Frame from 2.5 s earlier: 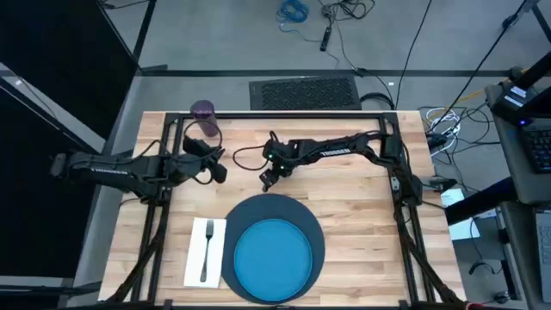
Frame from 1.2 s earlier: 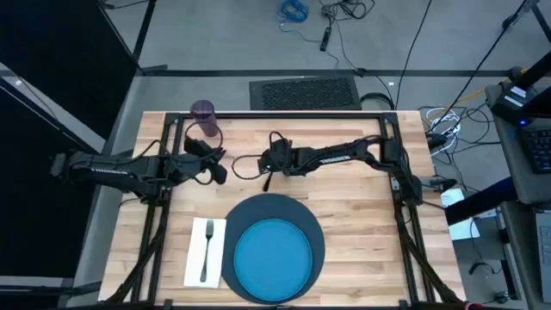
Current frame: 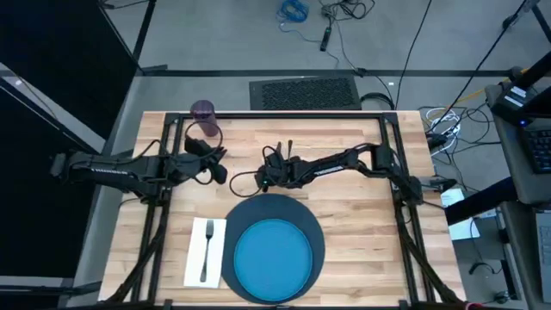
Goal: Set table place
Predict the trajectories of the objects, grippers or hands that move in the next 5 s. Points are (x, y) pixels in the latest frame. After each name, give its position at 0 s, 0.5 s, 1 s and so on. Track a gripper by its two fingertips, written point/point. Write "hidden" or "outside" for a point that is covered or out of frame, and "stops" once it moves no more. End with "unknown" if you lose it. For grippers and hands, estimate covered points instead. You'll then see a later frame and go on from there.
metal table knife: (272, 166) (273, 166) (275, 166) (275, 166) (276, 167) (283, 174) (301, 187) (314, 198) stops
right gripper: (266, 171)/(276, 174) (269, 171)/(276, 173) (272, 171)/(276, 171) (275, 171)/(279, 169) (277, 172)/(282, 169) (284, 179)/(288, 175) (300, 189)/(304, 186) (309, 197)/(316, 193) (310, 200)/(319, 195) stops

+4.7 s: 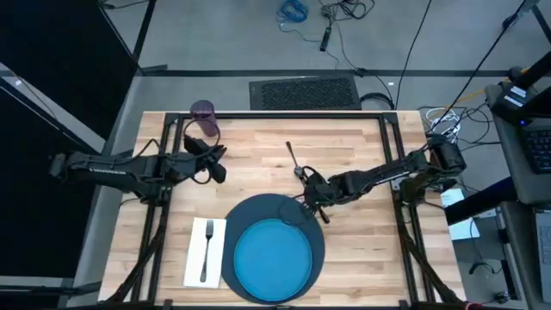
left gripper: (226, 147)/(226, 150) (226, 147)/(226, 150) (227, 147)/(228, 150) (234, 151)/(235, 154) (240, 154)/(241, 158) stops

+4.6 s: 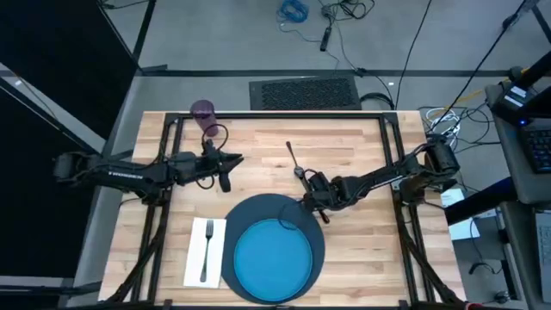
metal table knife: (314, 198) (315, 200) (316, 202) (320, 210) (329, 226) (331, 240) (335, 238) (346, 228) (352, 223) stops
left gripper: (242, 155)/(244, 159) (242, 155)/(244, 159) (242, 155)/(244, 159) (242, 154)/(244, 159) (243, 158)/(245, 162) (244, 163)/(246, 168) stops
right gripper: (313, 201)/(318, 199) (314, 204)/(318, 201) (315, 207)/(319, 204) (319, 214)/(324, 212) (328, 230)/(332, 228) (329, 244)/(334, 242) (334, 242)/(338, 241) (343, 231)/(347, 232) (348, 227)/(352, 228) stops

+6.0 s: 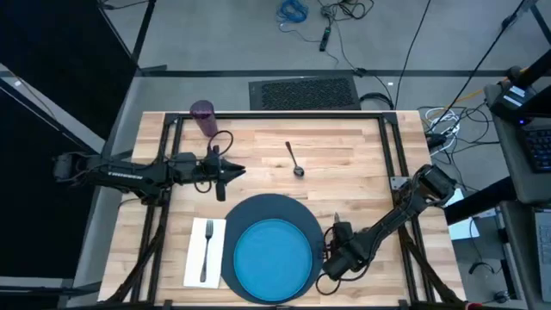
right gripper: (334, 247)/(339, 247) (331, 251)/(337, 251) (331, 251)/(337, 251) (330, 251)/(338, 251) (328, 251)/(338, 251) (322, 240)/(334, 240) (306, 204)/(320, 204) (296, 175)/(309, 178) (294, 161)/(305, 167) stops

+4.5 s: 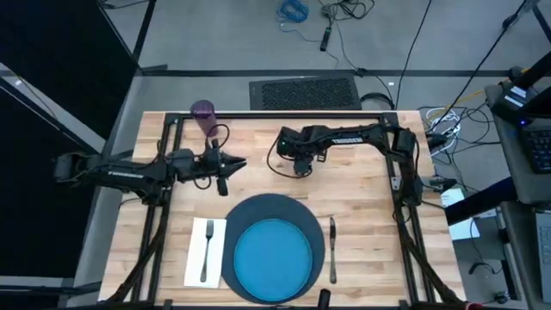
metal spoon: (294, 159) hidden hidden hidden hidden hidden hidden hidden (308, 162) (313, 165) (317, 167)
right gripper: (298, 158)/(305, 166) (296, 158)/(303, 166) (293, 158)/(302, 166) (291, 158)/(300, 166) (291, 159)/(300, 166) (292, 161)/(299, 164) (295, 161)/(299, 164) (300, 161)/(303, 164) (305, 161)/(306, 165) (310, 163)/(310, 167) (314, 164)/(313, 169)

